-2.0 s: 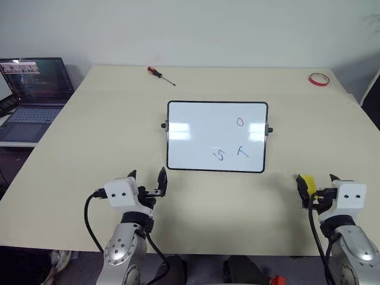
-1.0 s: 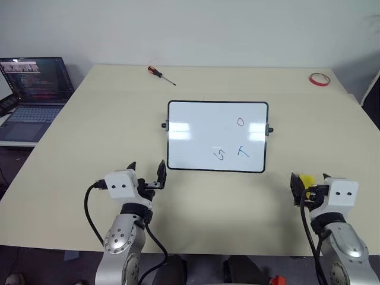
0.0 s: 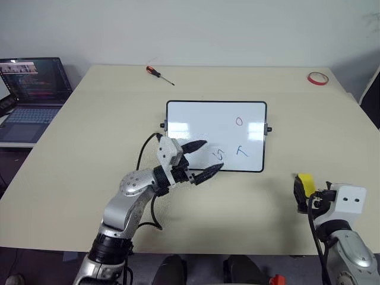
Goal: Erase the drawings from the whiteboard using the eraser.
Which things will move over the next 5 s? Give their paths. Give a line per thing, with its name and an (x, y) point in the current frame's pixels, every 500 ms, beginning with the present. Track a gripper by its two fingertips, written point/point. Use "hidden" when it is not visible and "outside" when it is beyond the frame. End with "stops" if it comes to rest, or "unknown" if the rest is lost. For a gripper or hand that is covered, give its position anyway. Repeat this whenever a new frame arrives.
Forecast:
yellow whiteboard eraser: (309, 187) (309, 187) (309, 187) (309, 187) (308, 186) (308, 183) (305, 176) (303, 170) (302, 156) (300, 142) (290, 120)
left gripper: (207, 141)/(224, 163) (231, 169)/(235, 201) (232, 169)/(235, 201) (231, 167)/(235, 199) (231, 165)/(235, 196) (227, 161)/(233, 192) (210, 152)/(222, 177) (194, 142)/(211, 163) (183, 140)/(204, 159) (174, 145)/(198, 164) (168, 145)/(193, 163)
right gripper: (296, 179)/(327, 181) (291, 176)/(319, 179) (291, 178)/(318, 180) (293, 177)/(316, 180) (295, 176)/(314, 180) (296, 173)/(312, 177) (294, 167)/(310, 171) (291, 161)/(308, 165) (290, 148)/(307, 152) (289, 135)/(305, 139) (277, 115)/(294, 117)

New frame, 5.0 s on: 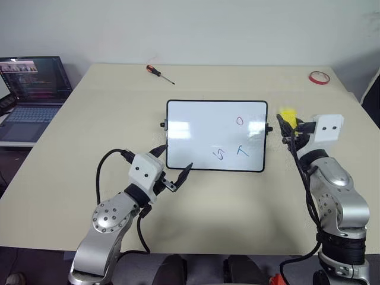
yellow whiteboard eraser: (290, 120) (258, 113) (250, 118) (243, 126) (253, 117) (250, 125) (251, 134) (276, 182) (258, 144) (251, 147) (252, 151)
left gripper: (168, 145)/(193, 163) (169, 145)/(194, 163) (170, 144)/(195, 162) (170, 144)/(194, 162) (170, 144)/(194, 163) (170, 146)/(194, 165) (169, 150)/(193, 169) (166, 153)/(190, 172) (167, 151)/(190, 170) stops
right gripper: (277, 115)/(294, 117) (246, 107)/(262, 109) (238, 114)/(254, 114) (233, 125)/(247, 122) (243, 116)/(257, 113) (239, 123)/(254, 121) (237, 132)/(254, 129) (260, 181)/(277, 176) (243, 142)/(259, 137) (239, 147)/(252, 141) (242, 151)/(254, 144)

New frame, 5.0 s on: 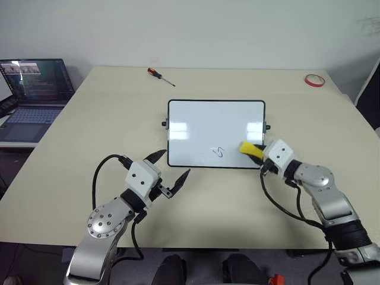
yellow whiteboard eraser: (252, 151) (257, 150) (258, 159) (269, 194) (244, 149) (229, 147) (223, 147) (224, 157) (232, 147) (233, 162) (261, 153)
left gripper: (167, 150)/(191, 169) (167, 152)/(191, 170) (167, 154)/(191, 173) (163, 159)/(188, 176) (163, 157)/(188, 174) (161, 156)/(186, 173) (161, 156)/(186, 172) (161, 153)/(186, 170) (163, 151)/(188, 168) (166, 153)/(191, 169) (192, 138)/(211, 160)
right gripper: (242, 151)/(254, 144) (246, 150)/(259, 144) (246, 160)/(259, 153) (254, 194)/(270, 188) (230, 148)/(245, 142) (219, 148)/(229, 140) (214, 149)/(224, 141) (215, 159)/(224, 150) (223, 149)/(233, 141) (224, 164)/(233, 156) (248, 153)/(262, 147)

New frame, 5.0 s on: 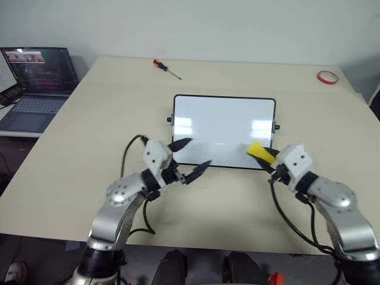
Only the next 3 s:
yellow whiteboard eraser: (261, 153) (313, 173) (306, 176) (301, 174) (303, 177) stops
left gripper: (192, 138)/(211, 160) (236, 157)/(239, 188) (237, 155)/(240, 185) (236, 156)/(239, 186) (236, 156)/(239, 186) (198, 128)/(216, 150) (141, 163)/(169, 166)
right gripper: (248, 153)/(262, 147) (302, 168)/(317, 168) (295, 171)/(310, 171) (290, 169)/(307, 168) (289, 173)/(312, 170) (295, 159)/(322, 157) (300, 180)/(335, 180)

